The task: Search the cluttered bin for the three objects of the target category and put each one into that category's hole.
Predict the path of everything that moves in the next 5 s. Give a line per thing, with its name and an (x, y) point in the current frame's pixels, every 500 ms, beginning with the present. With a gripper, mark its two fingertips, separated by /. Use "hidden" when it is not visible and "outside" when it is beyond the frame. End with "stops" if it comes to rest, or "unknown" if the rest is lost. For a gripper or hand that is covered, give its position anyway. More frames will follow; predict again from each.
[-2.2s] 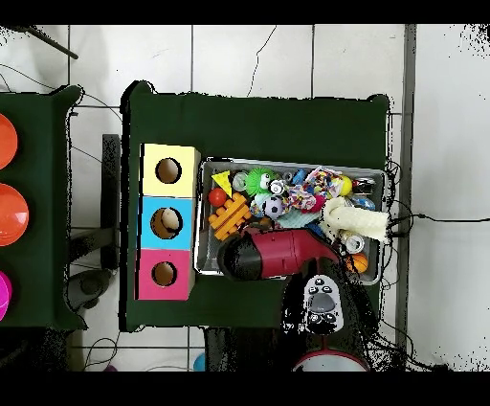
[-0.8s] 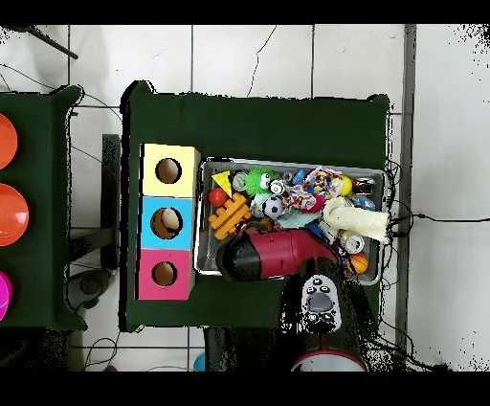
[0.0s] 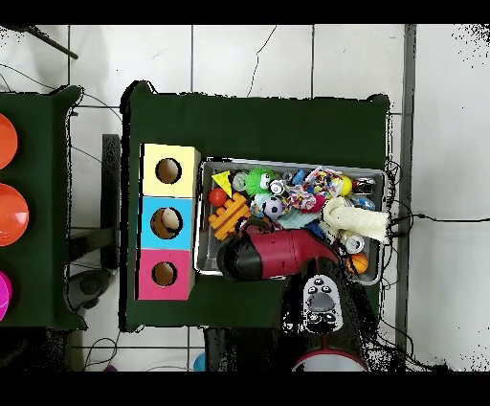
gripper: (259, 218)/(273, 221) (257, 217)/(272, 219) (256, 217)/(271, 220) (258, 222)/(273, 225) (263, 222)/(277, 225) (269, 223)/(269, 223) (267, 221)/(267, 221) (267, 221)/(267, 221) (267, 221)/(267, 221) (264, 220)/(270, 222) (260, 220)/(274, 222)

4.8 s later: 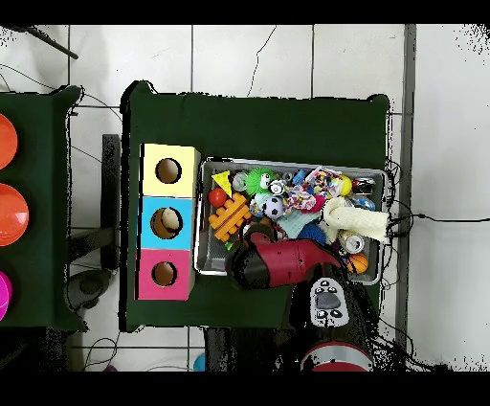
gripper: (260, 220)/(274, 222) (260, 220)/(274, 222) (258, 225)/(272, 227) (255, 233)/(269, 236) (264, 235)/(265, 235) (264, 238)/(264, 238) (264, 238)/(264, 238) (265, 239)/(265, 239) (269, 239)/(269, 239) (267, 238)/(267, 238) (262, 236)/(262, 236)

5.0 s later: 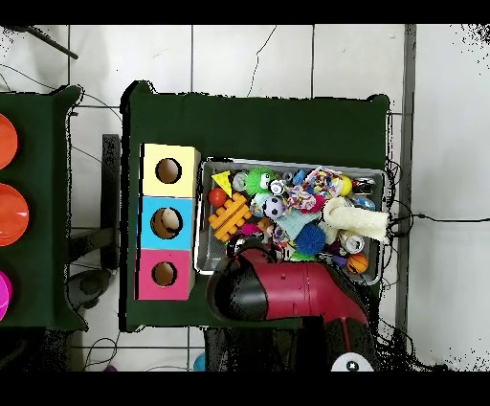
small silvery crushed can: hidden hidden hidden (247, 261) (230, 262) (203, 264) (198, 267) (200, 270) (189, 267) (177, 263) (177, 261)
gripper: (262, 236)/(262, 236) (261, 238)/(261, 238) (252, 239)/(252, 239) (239, 239)/(239, 239) (223, 241)/(223, 241) (195, 250)/(195, 250) (190, 257)/(190, 257) (198, 258)/(198, 258) (189, 259)/(189, 259) (172, 254)/(172, 254) (176, 252)/(176, 252)

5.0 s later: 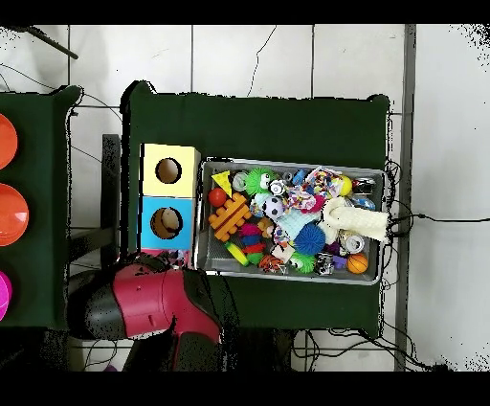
small silvery crushed can: (177, 261) (179, 262) (178, 263) (174, 261) (173, 260) (172, 257) (169, 251) (164, 243) (159, 233) (160, 227) (166, 223)
gripper: (175, 252)/(175, 252) (182, 252)/(182, 252) (181, 256)/(181, 256) (175, 251)/(175, 251) (173, 249)/(173, 249) (172, 246)/(172, 246) (170, 241)/(170, 241) (167, 234)/(167, 234) (161, 223)/(161, 223) (161, 220)/(161, 220) (167, 215)/(167, 215)

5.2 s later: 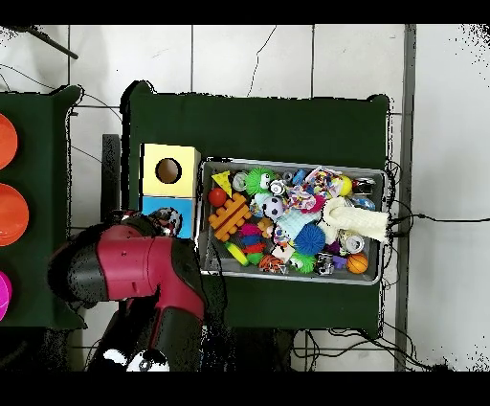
gripper: (168, 213)/(168, 213) (168, 213)/(168, 213) (169, 213)/(169, 213) (168, 212)/(169, 213) (160, 210)/(177, 215) (160, 210)/(177, 215) (160, 210)/(177, 215) (175, 205)/(191, 211) (209, 205)/(225, 213) (244, 210)/(258, 219) (253, 219)/(268, 227)

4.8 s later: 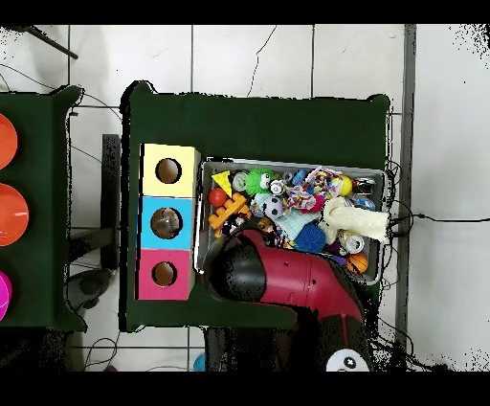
gripper: (251, 217)/(266, 225) (262, 220)/(277, 226) (266, 221)/(281, 226) (284, 224)/(298, 230) (290, 220)/(305, 226) (277, 219)/(293, 224) (289, 213)/(305, 217) (308, 210)/(323, 213) (304, 213)/(320, 215) (289, 218)/(304, 218) (282, 222)/(296, 221)

